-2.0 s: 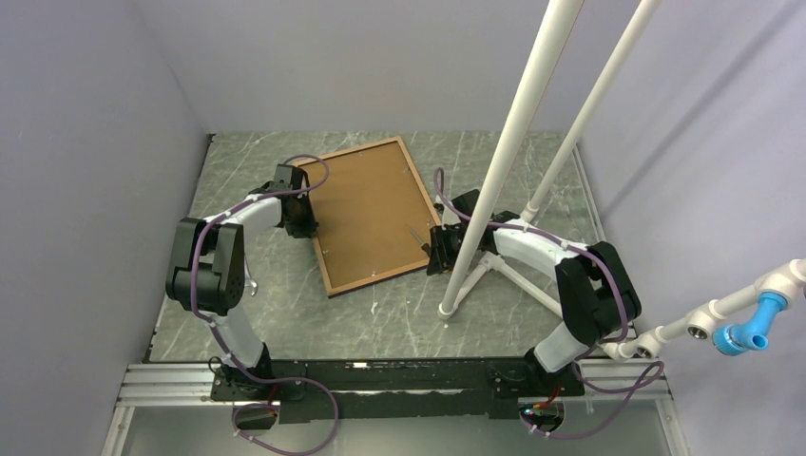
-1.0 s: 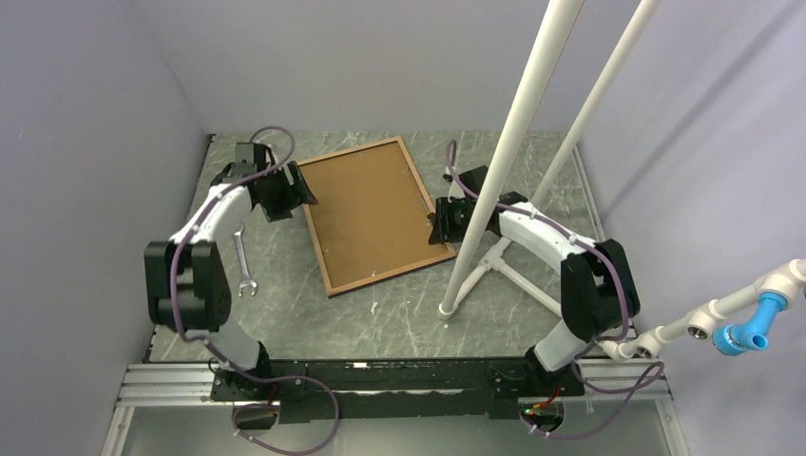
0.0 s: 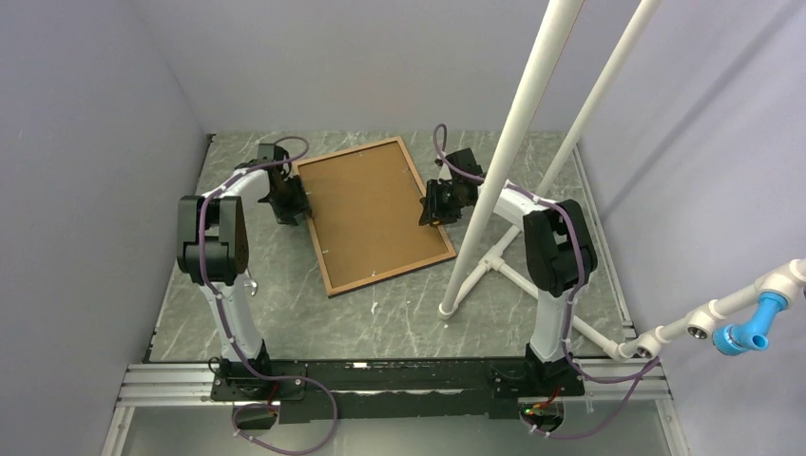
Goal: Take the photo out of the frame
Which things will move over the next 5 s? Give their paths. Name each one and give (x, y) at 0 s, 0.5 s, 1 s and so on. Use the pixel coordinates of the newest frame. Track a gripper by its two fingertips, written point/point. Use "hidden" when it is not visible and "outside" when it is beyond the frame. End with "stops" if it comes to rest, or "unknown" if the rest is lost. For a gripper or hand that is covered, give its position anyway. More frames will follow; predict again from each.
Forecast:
black and yellow screwdriver: (427, 208) (424, 202) (420, 195) (418, 193) (420, 192) (423, 189) (420, 192) (428, 189) (457, 188) (461, 213) (460, 225)
robot's left gripper: (298, 224)/(313, 217) (309, 221)/(312, 219) (308, 220)/(312, 219) (308, 220)/(312, 219) (308, 220)/(312, 219) (308, 220)/(312, 219) (308, 220)/(312, 219) (308, 220)/(312, 219) (293, 221)/(316, 216) (301, 254)/(324, 246) (318, 277)/(327, 276)
robot's right gripper: (421, 223)/(430, 224) (418, 214)/(426, 216) (415, 212)/(423, 214) (409, 205)/(417, 205) (417, 207)/(426, 207) (418, 207)/(426, 208) (417, 210)/(425, 210) (411, 211)/(419, 211) (450, 206)/(460, 207) (458, 244)/(468, 244) (454, 248)/(463, 248)

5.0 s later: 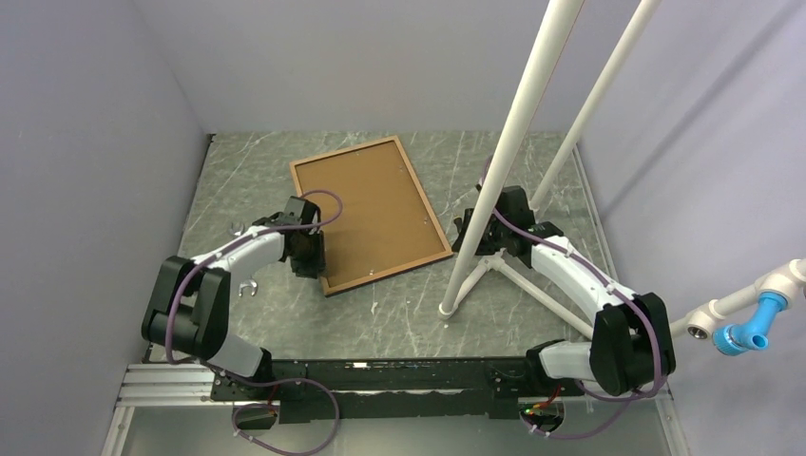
wooden picture frame: (368, 210) (368, 214) (362, 243) (359, 236) (359, 236) (359, 236) (366, 236) stops
black and yellow screwdriver: (460, 225) (458, 225) (453, 232) (456, 232) (455, 233) (455, 233) (454, 233) (452, 241) (458, 245) (467, 247) (464, 247)
robot's left gripper: (317, 276)/(326, 275) (316, 272)/(317, 272) (277, 266)/(279, 267) (256, 236)/(283, 238) (282, 291)/(304, 270) (301, 304)/(313, 285) (312, 293)/(313, 292) (297, 271)/(298, 271) (278, 257)/(302, 249) (288, 256)/(301, 252) (292, 256)/(293, 256)
robot's right gripper: (454, 247)/(463, 247) (453, 247)/(462, 247) (447, 253)/(456, 252) (451, 256)/(461, 255) (451, 257)/(460, 256) (451, 258)/(460, 257) (450, 258)/(459, 257) (447, 263)/(457, 262) (452, 272)/(462, 272) stops

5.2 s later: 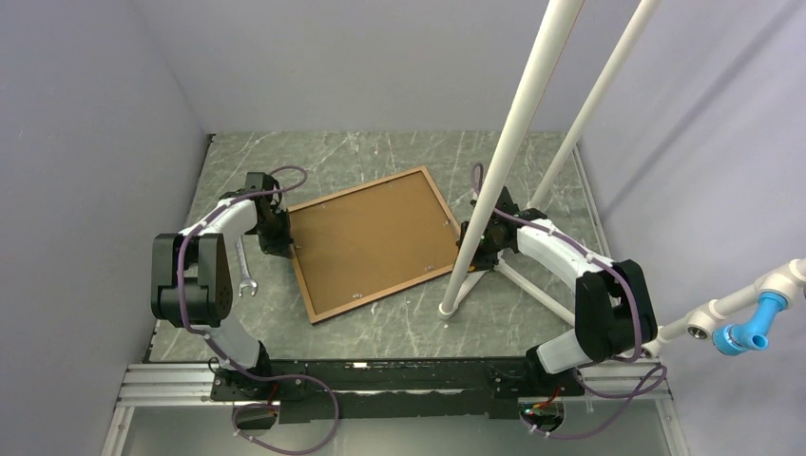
wooden picture frame: (371, 239) (371, 239) (371, 239) (371, 239) (371, 239) (371, 239) (371, 239) (371, 239) (365, 234) (355, 220) (354, 219)
black and yellow screwdriver: (462, 247) (461, 252) (462, 252) (460, 252) (446, 247) (461, 228) (462, 234) stops
robot's left gripper: (292, 256)/(292, 256) (292, 256)/(292, 256) (292, 256)/(292, 256) (292, 256)/(292, 256) (292, 256)/(292, 256) (285, 257)/(297, 254) (277, 269)/(296, 261) (299, 310)/(314, 298) (294, 285)/(294, 285) (270, 267)/(278, 263) (282, 260)/(294, 250)
robot's right gripper: (455, 268)/(465, 270) (455, 273)/(464, 274) (457, 273)/(467, 275) (453, 274)/(462, 275) (441, 270)/(451, 270) (458, 253)/(468, 253) (461, 261)/(471, 260) stops

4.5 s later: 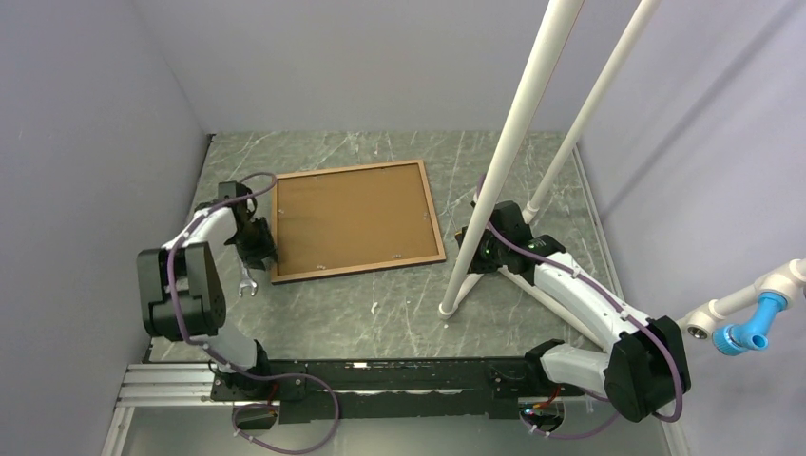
wooden picture frame: (354, 219) (354, 219) (354, 219) (354, 219) (362, 224) (370, 239) (374, 249) stops
black and yellow screwdriver: (461, 239) (461, 239) (461, 239) (462, 242) (462, 242) (462, 242) (462, 243) (462, 253) (461, 264) (460, 269) (458, 272)
robot's left gripper: (267, 267)/(279, 261) (286, 264)/(297, 253) (301, 288)/(307, 266) (299, 290)/(301, 273) (294, 272)/(294, 272) (287, 255)/(288, 255) (289, 240)/(289, 240) (289, 233)/(290, 233) stops
robot's right gripper: (457, 266)/(466, 264) (457, 265)/(467, 264) (457, 265)/(467, 264) (457, 268)/(467, 267) (457, 268)/(467, 267) (458, 267)/(468, 266) (459, 269)/(469, 268) (448, 276)/(457, 275) (454, 287)/(464, 286) (457, 292)/(467, 292) (454, 295)/(464, 295)

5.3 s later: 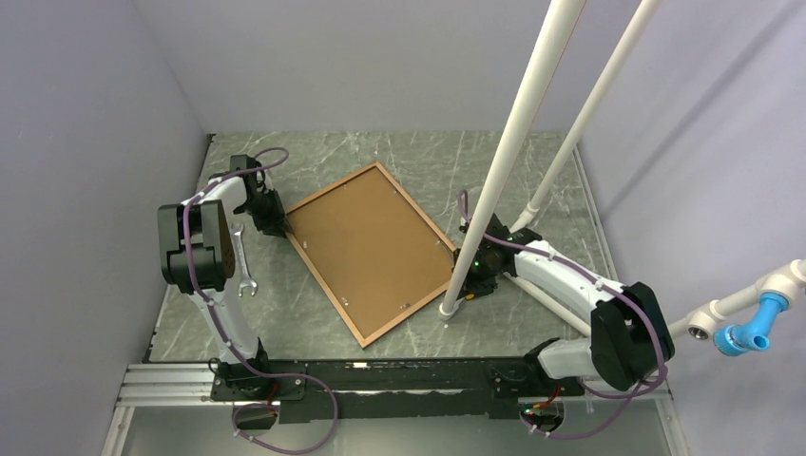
black and yellow screwdriver: (457, 273) (455, 272) (438, 266) (432, 246) (423, 234) (413, 222) (412, 220) (409, 216) (405, 218) (441, 204) (457, 217)
robot's right gripper: (455, 298)/(465, 297) (452, 297)/(462, 296) (440, 293)/(450, 291) (432, 254)/(442, 252) (422, 254)/(432, 253) (411, 245)/(420, 244) (410, 244)/(419, 243) (407, 238)/(416, 237) (399, 243)/(408, 241) (440, 228)/(450, 227) (464, 254)/(474, 253)

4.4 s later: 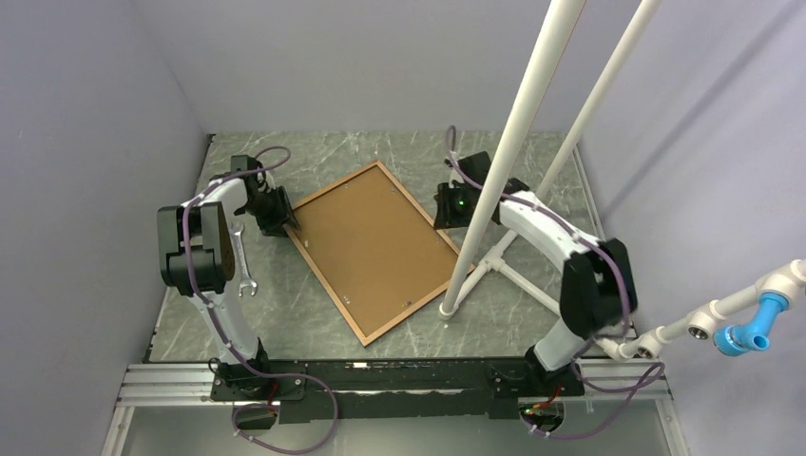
wooden picture frame: (371, 248) (371, 248) (371, 248) (372, 247) (374, 241) (379, 228) (367, 243) stops
black and yellow screwdriver: (440, 203) (455, 215) (466, 224) (466, 224) (466, 224) (466, 224) (465, 225) (465, 225) (465, 226) (465, 228) (462, 234)
robot's left gripper: (287, 234)/(300, 228) (276, 226)/(290, 220) (335, 294)/(349, 287) (345, 321)/(361, 313) (350, 315)/(351, 314) (312, 271)/(313, 271) (272, 259)/(286, 266) (260, 268)/(293, 254) (299, 320)/(311, 293) (303, 303)/(304, 301) (293, 254)/(294, 253)
robot's right gripper: (435, 227)/(444, 226) (463, 254)/(473, 253) (460, 249)/(471, 248) (460, 250)/(471, 249) (460, 250)/(471, 249) (460, 250)/(471, 249) (459, 251)/(470, 249) stops

